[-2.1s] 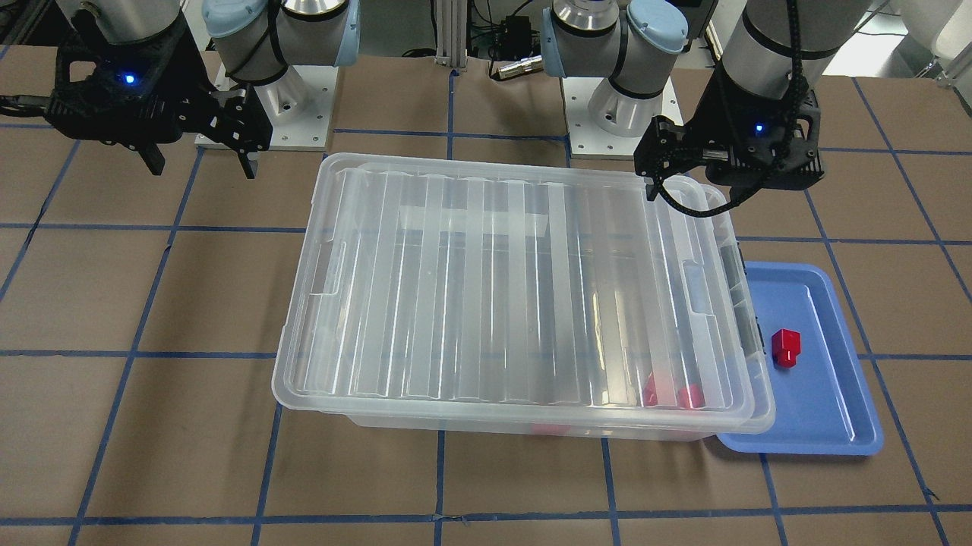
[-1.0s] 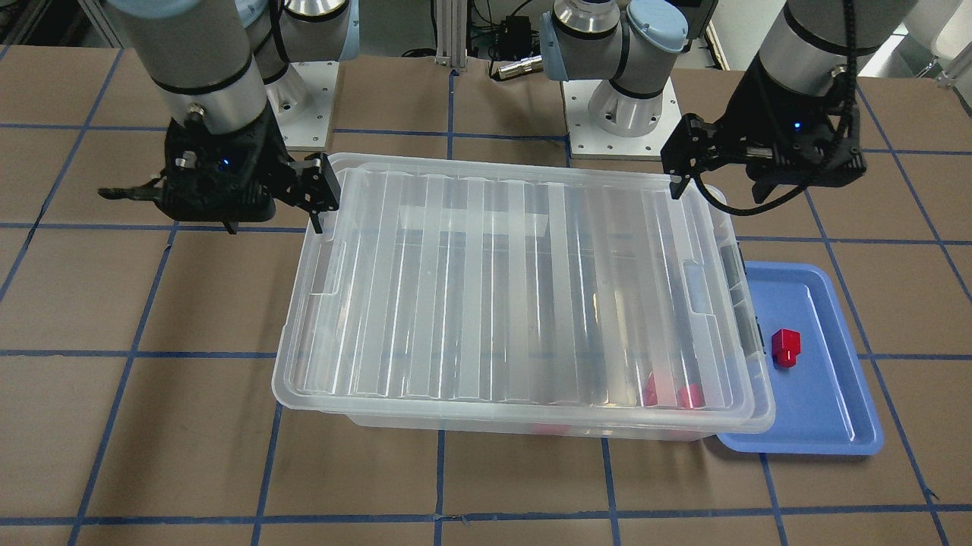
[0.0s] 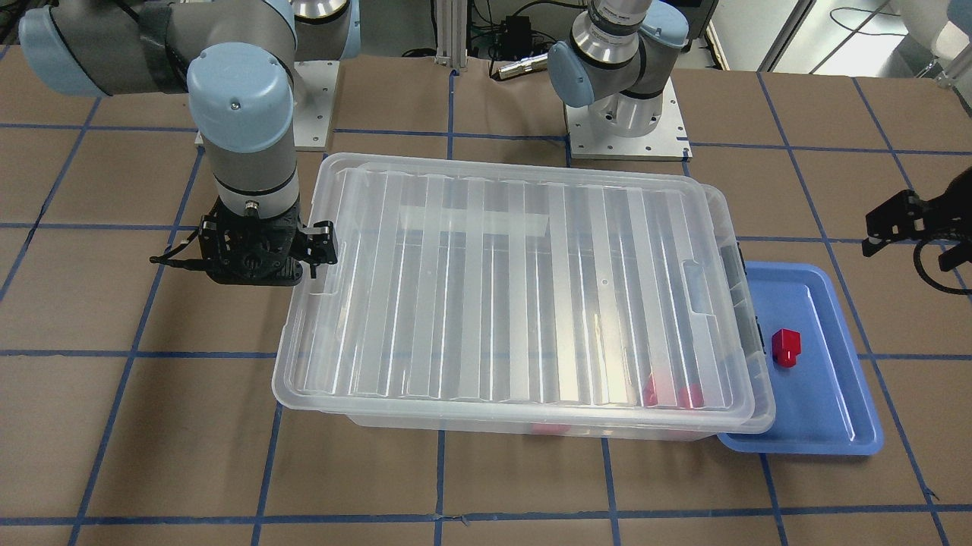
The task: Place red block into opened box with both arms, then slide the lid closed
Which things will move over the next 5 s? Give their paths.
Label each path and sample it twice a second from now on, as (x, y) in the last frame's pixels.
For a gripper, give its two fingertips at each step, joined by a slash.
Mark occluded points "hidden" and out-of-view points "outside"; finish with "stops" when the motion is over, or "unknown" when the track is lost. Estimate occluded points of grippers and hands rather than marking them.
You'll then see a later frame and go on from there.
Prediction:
clear plastic lid: (513, 285) (488, 284) (457, 283) (421, 281) (392, 280) (378, 279) stops
red block: (785, 347) (785, 347) (785, 347) (785, 347) (785, 347) (785, 347) (785, 347) (807, 343) (832, 338) (812, 322) (770, 300)
robot's left gripper: (935, 265)/(864, 252) (922, 311)/(861, 300) (884, 337)/(829, 328) (857, 350)/(806, 343) (827, 358)/(779, 352) (810, 359)/(763, 352) (806, 358)/(759, 352) (794, 350)/(773, 348) (820, 344)/(801, 341) (869, 322)/(845, 319) (774, 299)/(751, 298)
robot's right gripper: (311, 271)/(242, 269) (290, 272)/(219, 267) (246, 275)/(172, 268) (208, 276)/(132, 267) (176, 275)/(98, 263) (161, 274)/(84, 261) (164, 275)/(86, 263) (192, 227)/(110, 219) (235, 182)/(152, 180) stops

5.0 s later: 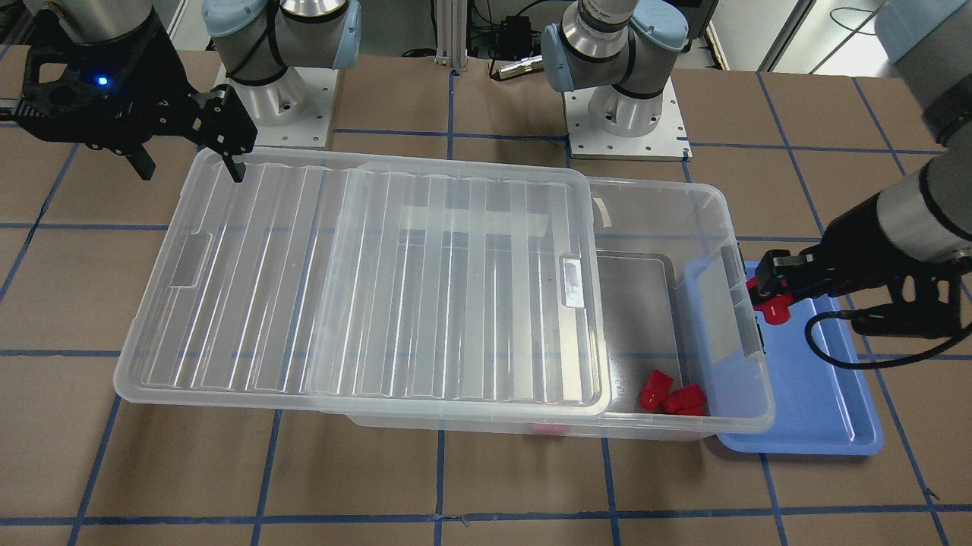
red block: (770, 300) (695, 300) (671, 310) (658, 319) (647, 323) (640, 321) (634, 321) stops
robot's left gripper: (774, 299)/(751, 298) (696, 294)/(674, 294) (672, 305)/(652, 306) (659, 316)/(640, 316) (653, 323)/(634, 324) (644, 319)/(626, 320) (643, 319)/(625, 319) (661, 315)/(618, 316) (690, 302)/(636, 304) (739, 257)/(675, 258) (732, 201)/(659, 203)
robot's right gripper: (238, 176)/(154, 174) (237, 172)/(153, 169) (236, 170)/(152, 167) (235, 169)/(151, 167) (236, 168)/(152, 166) (236, 170)/(152, 168) (236, 170)/(153, 168) (233, 170)/(150, 169) (143, 175)/(55, 171) (115, 203)/(36, 204) (148, 232)/(78, 233)

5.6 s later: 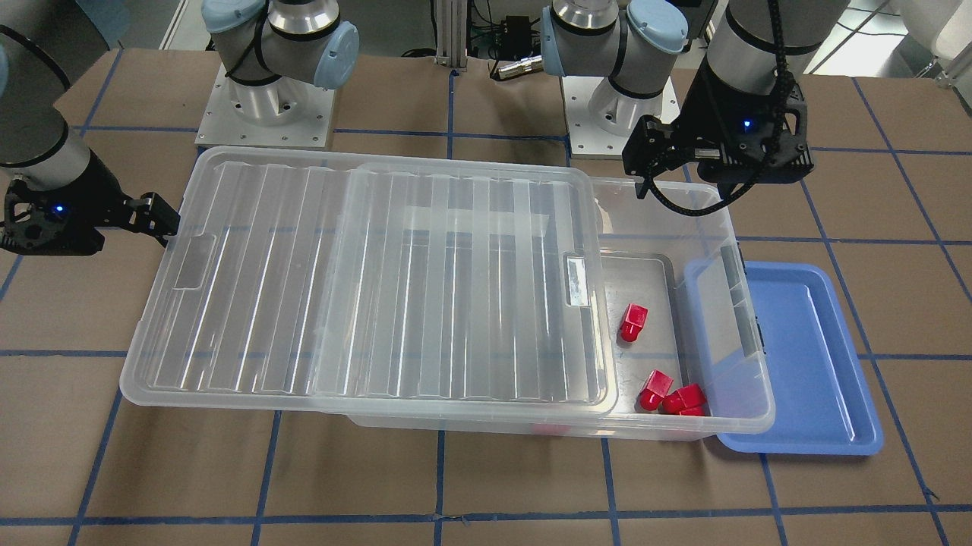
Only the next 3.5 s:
clear plastic lid: (383, 281) (423, 282) (468, 284) (495, 286) stops
robot's right gripper: (169, 245)/(104, 244) (203, 252)/(141, 254) (254, 266)/(191, 267) (284, 273)/(221, 274) (274, 270)/(208, 270) (273, 207)/(194, 203) (288, 186)/(206, 181) (288, 189)/(207, 185)

